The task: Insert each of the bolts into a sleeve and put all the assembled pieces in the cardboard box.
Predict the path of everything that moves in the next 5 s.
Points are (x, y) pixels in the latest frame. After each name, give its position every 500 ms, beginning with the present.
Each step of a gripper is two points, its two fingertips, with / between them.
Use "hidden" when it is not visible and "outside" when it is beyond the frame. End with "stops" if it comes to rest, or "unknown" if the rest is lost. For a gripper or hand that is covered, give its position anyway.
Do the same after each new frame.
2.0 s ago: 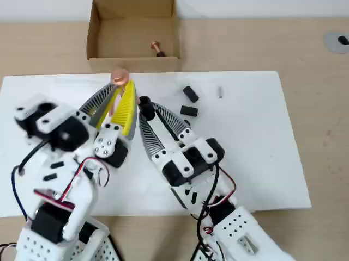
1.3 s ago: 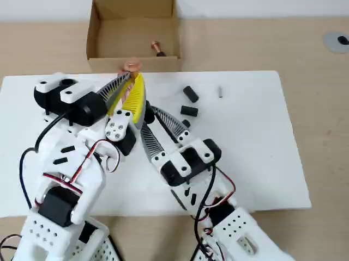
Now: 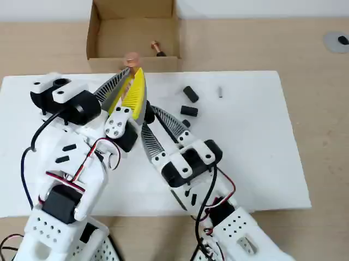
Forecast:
copper bolt: (137, 75) (137, 75) (142, 81) (137, 85) (134, 85) (139, 92) (145, 105) (154, 104) (163, 64) (165, 28) hidden
black sleeve: (148, 113) (148, 113) (149, 113) (148, 112) (148, 112) (149, 112) (149, 113) (154, 103) (163, 62) (164, 26) hidden
left gripper: (129, 69)/(141, 68) (129, 69)/(141, 68) (133, 74)/(145, 74) (126, 79)/(139, 78) (123, 79)/(136, 78) (129, 87)/(142, 86) (125, 94)/(143, 94) (99, 102)/(121, 102) (66, 123)/(87, 120) (63, 142)/(85, 141) (67, 142)/(89, 142)
right gripper: (142, 117)/(153, 107) (142, 117)/(153, 107) (143, 117)/(153, 107) (141, 116)/(153, 107) (141, 116)/(153, 107) (142, 116)/(154, 106) (142, 117)/(154, 106) (147, 106)/(159, 96) (156, 65)/(169, 58) (156, 37)/(169, 32) (157, 50)/(171, 45)

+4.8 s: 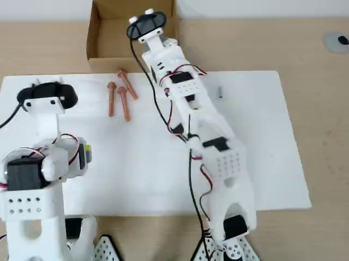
copper bolt: (111, 99) (111, 99) (111, 99) (111, 99) (111, 99) (111, 100) (107, 102) (102, 105) (93, 111) (82, 120) (79, 124)
left gripper: (67, 146)/(88, 146) (69, 137)/(90, 136) (78, 107)/(100, 105) (94, 101)/(117, 95) (100, 93)/(119, 89) (105, 91)/(117, 88) (104, 92)/(112, 91) (101, 91)/(111, 89) (93, 91)/(107, 90) (77, 116)/(92, 117) (73, 121)/(87, 121)
right gripper: (154, 48)/(166, 44) (161, 53)/(179, 46) (177, 49)/(197, 41) (206, 63)/(227, 50) (202, 115)/(221, 101) (197, 124)/(215, 109) (197, 124)/(215, 109) (192, 119)/(212, 111) (184, 116)/(206, 112) (172, 124)/(194, 117) (177, 125)/(190, 121)

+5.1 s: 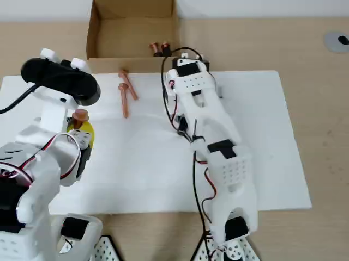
copper bolt: (78, 125) (78, 125) (78, 125) (76, 116) (69, 95) (72, 92) (95, 104) (127, 104) (149, 112) (166, 110) (162, 113)
black sleeve: (183, 126) (177, 118) hidden (224, 28) (268, 77) (252, 137) (230, 135) (198, 133) (188, 134) (175, 134) (168, 132)
left gripper: (72, 122)/(86, 122) (72, 122)/(86, 122) (72, 122)/(86, 122) (69, 110)/(84, 110) (62, 89)/(78, 88) (63, 83)/(78, 81) (81, 90)/(99, 91) (111, 89)/(132, 92) (132, 98)/(155, 102) (149, 98)/(171, 104) (146, 100)/(166, 107)
right gripper: (178, 126)/(189, 122) (171, 118)/(183, 114) (179, 65)/(193, 63) (212, 26)/(236, 20) (255, 73)/(280, 63) (241, 132)/(261, 123) (220, 132)/(237, 123) (189, 130)/(203, 120) (180, 132)/(193, 121) (167, 135)/(179, 122) (161, 134)/(171, 120)

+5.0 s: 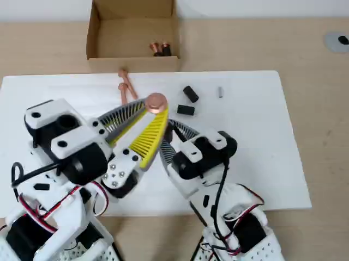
copper bolt: (162, 113) (163, 118) (163, 119) (164, 120) (161, 119) (159, 118) stops
left gripper: (146, 100)/(166, 107) (155, 108)/(172, 116) (157, 110)/(174, 119) (157, 112)/(173, 120) (152, 111)/(169, 117) (147, 110)/(164, 114) (148, 110)/(165, 114) (150, 108)/(166, 113) (149, 110)/(166, 114) (147, 109)/(165, 112) (146, 110)/(163, 114)

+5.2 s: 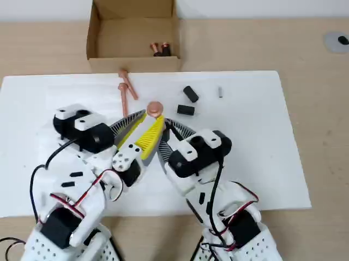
copper bolt: (160, 118) (171, 127) (177, 103) (177, 74) hidden hidden hidden hidden hidden (146, 48) (146, 48)
black sleeve: (165, 132) (171, 129) (177, 107) (178, 78) hidden hidden hidden hidden hidden (136, 49) (136, 49)
copper bolt: (124, 100) (124, 100) (124, 100) (124, 100) (124, 100) (124, 100) (124, 100) (124, 100) (124, 100) (124, 100) (113, 105)
left gripper: (146, 110)/(162, 115) (122, 114)/(141, 117) (90, 107)/(110, 106) (71, 116)/(92, 115) (73, 122)/(94, 121) (74, 124)/(95, 124) (75, 123)/(96, 123) (87, 111)/(107, 109) (99, 98)/(117, 96) (111, 86)/(128, 82) (114, 86)/(132, 84)
right gripper: (158, 133)/(167, 119) (162, 126)/(176, 116) (168, 104)/(183, 95) (167, 76)/(184, 68) (148, 48)/(163, 41) (142, 39)/(158, 32) (146, 42)/(163, 36) (169, 42)/(188, 38) (193, 43)/(212, 40) (216, 44)/(237, 42) (234, 69)/(254, 64)

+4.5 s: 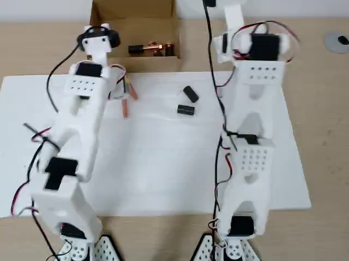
copper bolt: (128, 84) (126, 85) (124, 87) (120, 88) (116, 88) (115, 87) (120, 79) (106, 84) (69, 90) (57, 96) (53, 102)
copper bolt: (124, 100) (113, 105) (103, 109) (99, 112) (95, 115) (91, 118) stops
left gripper: (111, 86)/(128, 82) (114, 86)/(132, 84) (115, 85)/(134, 84) (112, 84)/(127, 83) (109, 84)/(120, 81) (108, 80)/(117, 78) (115, 70)/(125, 69) (102, 70)/(114, 68) (64, 82)/(80, 81) (51, 90)/(66, 90) (46, 95)/(60, 95)
right gripper: (216, 44)/(237, 42) (234, 69)/(254, 64) (249, 91)/(267, 82) (249, 95)/(268, 85) (249, 98)/(268, 89) (248, 103)/(266, 93) (232, 114)/(247, 101) (199, 126)/(205, 106) (184, 121)/(190, 101) (183, 119)/(189, 101) (183, 117)/(188, 102)

